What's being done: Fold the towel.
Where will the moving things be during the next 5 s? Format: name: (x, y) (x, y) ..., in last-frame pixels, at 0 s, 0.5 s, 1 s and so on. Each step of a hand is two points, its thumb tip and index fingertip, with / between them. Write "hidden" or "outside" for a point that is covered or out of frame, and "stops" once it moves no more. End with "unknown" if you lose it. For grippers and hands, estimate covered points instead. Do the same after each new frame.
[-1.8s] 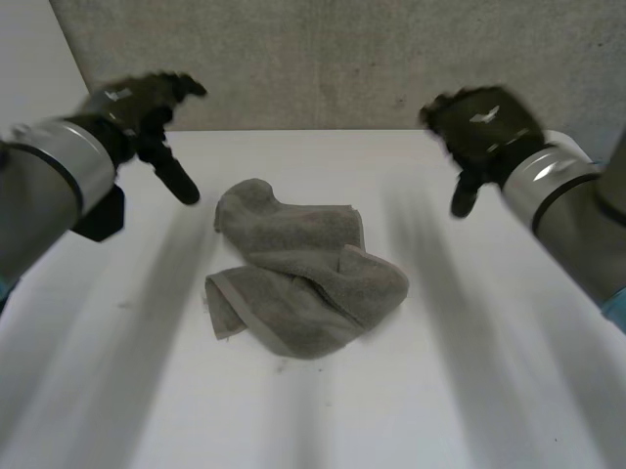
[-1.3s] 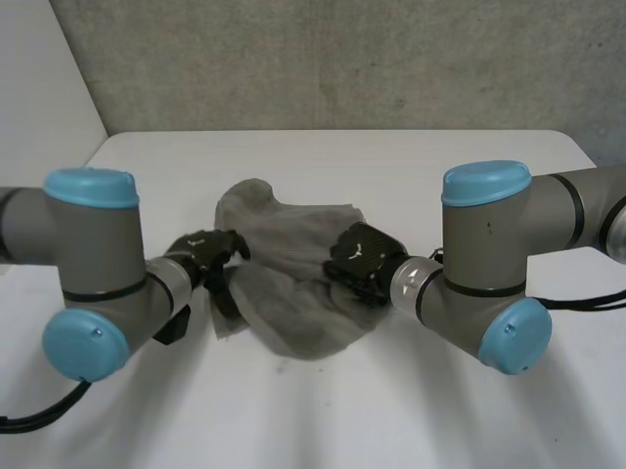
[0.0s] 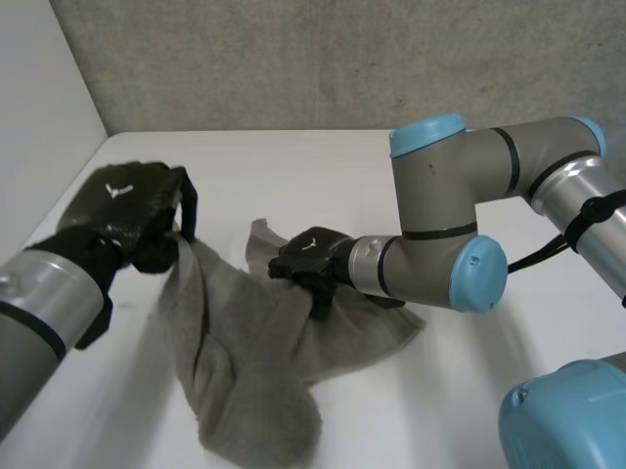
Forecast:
grey towel: (272, 334) (285, 211) (331, 306) (342, 327) (342, 327) (333, 308) (316, 269) (307, 242) (306, 255) (313, 270) (322, 254)
left robot hand: (170, 256)/(188, 240) (159, 120)/(176, 107) (205, 258)/(219, 242) (191, 289)/(209, 232) (205, 286)/(228, 186) (221, 287)/(241, 233) (214, 244)/(226, 224) (210, 286)/(220, 267) (197, 314)/(212, 274) (202, 309)/(224, 226) (193, 277)/(215, 205)
right robot hand: (319, 313)/(274, 275) (365, 212)/(334, 155) (423, 345)/(366, 294) (439, 351)/(370, 279) (399, 278)/(335, 222) (376, 253)/(332, 228) (399, 207)/(377, 189) (457, 271)/(423, 243) (502, 295)/(472, 256) (521, 293)/(504, 223) (550, 256)/(532, 189)

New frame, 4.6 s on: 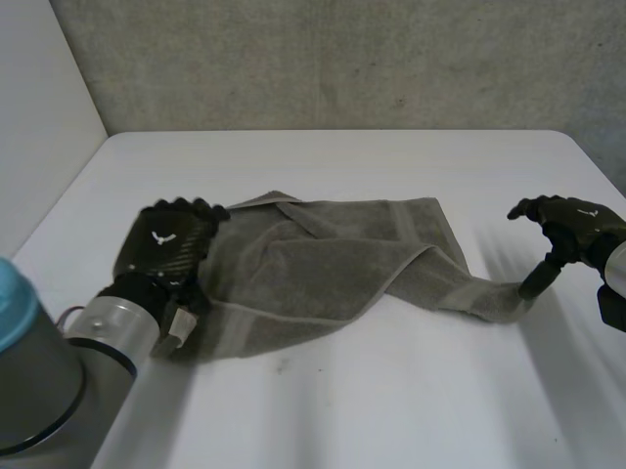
grey towel: (315, 273) (324, 249) (333, 226) (342, 202) (338, 252) (334, 113) (318, 197) (315, 228) stops
left robot hand: (202, 308)/(227, 216) (191, 270)/(212, 202) (180, 232)/(197, 188) (168, 193)/(182, 174) (176, 208)/(188, 184) (176, 131)/(187, 101) (190, 260)/(208, 192) (199, 286)/(219, 194) (212, 262)/(234, 213) (202, 270)/(220, 249) (188, 274)/(205, 255)
right robot hand: (525, 293)/(511, 216) (556, 246)/(538, 182) (586, 199)/(565, 148) (616, 152)/(593, 113) (557, 183)/(533, 162) (529, 117)/(503, 81) (507, 239)/(459, 184) (499, 274)/(474, 196) (495, 297)/(472, 219) (494, 308)/(469, 231) (494, 307)/(471, 230)

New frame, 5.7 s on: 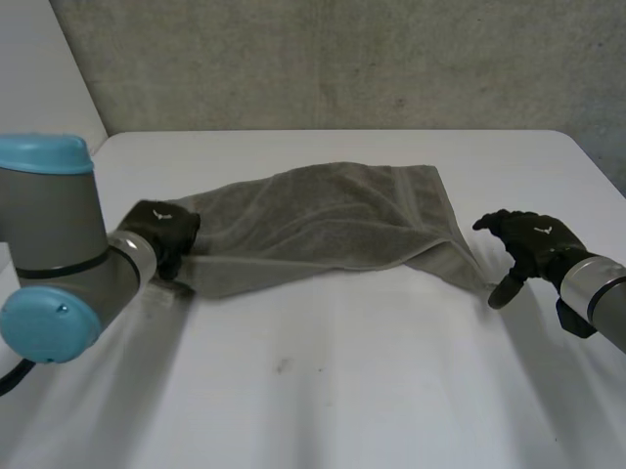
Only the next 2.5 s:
left robot hand: (169, 275)/(187, 252) (147, 253)/(163, 230) (125, 231)/(139, 208) (121, 233)/(135, 210) stops
right robot hand: (495, 303)/(475, 227) (480, 308)/(463, 247) (466, 313)/(450, 267) (467, 312)/(454, 272) (468, 308)/(460, 269) (476, 284)/(461, 261)

